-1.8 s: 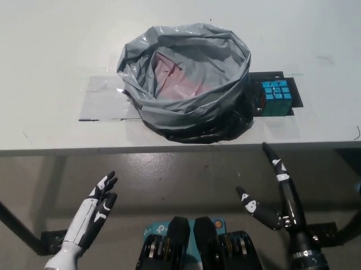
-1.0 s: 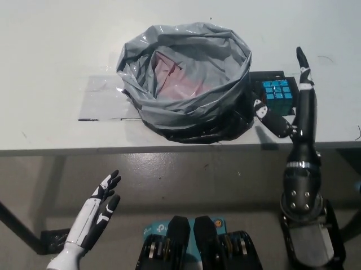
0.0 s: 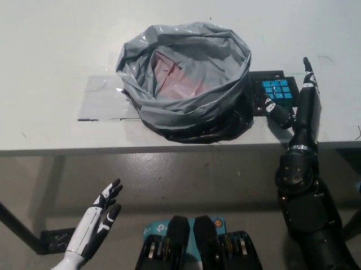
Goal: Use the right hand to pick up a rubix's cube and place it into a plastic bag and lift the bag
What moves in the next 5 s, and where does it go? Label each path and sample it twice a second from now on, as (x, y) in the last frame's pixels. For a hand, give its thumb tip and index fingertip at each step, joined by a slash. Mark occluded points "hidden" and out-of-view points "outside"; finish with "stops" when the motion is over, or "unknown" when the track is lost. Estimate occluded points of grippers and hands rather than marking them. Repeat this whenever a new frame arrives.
Rubik's cube: (276, 98) (276, 98) (276, 98) (278, 96) (290, 89) (294, 86) (305, 56) hidden (200, 2) (185, 18) (185, 63)
left robot hand: (119, 205)/(119, 179) (119, 204)/(119, 179) (120, 204)/(120, 178) (120, 204)/(121, 178) (120, 203)/(121, 177) (120, 201)/(121, 175) (120, 201)/(121, 175) (120, 201)/(121, 175) (120, 201)/(121, 175) (121, 197)/(122, 171) (122, 195)/(123, 169)
right robot hand: (264, 93)/(305, 57) (260, 92)/(300, 55) (257, 94)/(296, 56) (259, 99)/(297, 64) (273, 97)/(306, 63) (285, 85)/(302, 69) (306, 45)/(320, 40) outside (192, 3)/(225, 0) (181, 23)/(205, 0) (169, 37)/(196, 0)

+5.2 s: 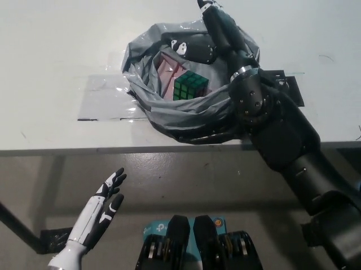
Rubik's cube: (190, 88) (190, 88) (190, 88) (190, 88) (195, 87) (204, 86) (208, 85) (208, 85) (211, 81) (214, 82) (223, 82)
grey and black plastic bag: (192, 82) (192, 82) (192, 82) (192, 82) (200, 80) (213, 77) (219, 76) (220, 76) (227, 74) (231, 75) (232, 71)
left robot hand: (122, 195)/(123, 168) (122, 195)/(123, 168) (122, 195)/(123, 168) (122, 195)/(123, 168) (122, 194)/(123, 168) (122, 192)/(123, 166) (123, 191)/(124, 164) (123, 190)/(124, 164) (123, 190)/(124, 164) (123, 188)/(124, 161) (124, 185)/(126, 158)
right robot hand: (164, 39)/(196, 0) (214, 0)/(261, 0) (242, 5)/(280, 0) (220, 44)/(251, 5) (227, 61)/(249, 19) (253, 56)/(270, 19) (265, 50)/(282, 15) (273, 54)/(291, 20) (284, 65)/(304, 38) (288, 66)/(304, 52) (292, 41)/(302, 33)

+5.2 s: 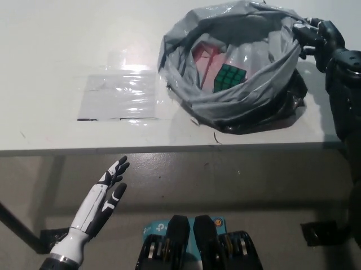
grey and black plastic bag: (232, 67) (220, 63) (197, 51) (187, 5) hidden (102, 3) (99, 37) (114, 63) (137, 66) (141, 66) (141, 66)
right robot hand: (294, 27)/(303, 20) (277, 16)/(280, 11) (257, 15)/(258, 10) outside outside outside (118, 1)/(121, 0) (161, 6)/(160, 1) (207, 29)/(223, 14) (224, 17)/(255, 6) (228, 34)/(268, 0)

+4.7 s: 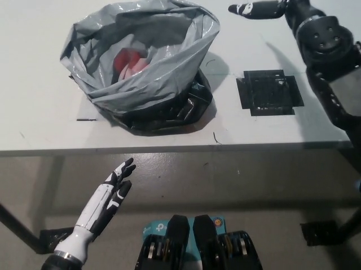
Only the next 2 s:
left robot hand: (130, 181)/(133, 159) (130, 180)/(133, 158) (133, 167)/(134, 145) (130, 184)/(132, 163) (127, 204)/(129, 182)
right robot hand: (229, 8)/(265, 0) (227, 52)/(270, 0) (232, 148)/(280, 83) (249, 185)/(289, 131) (257, 206)/(296, 158)

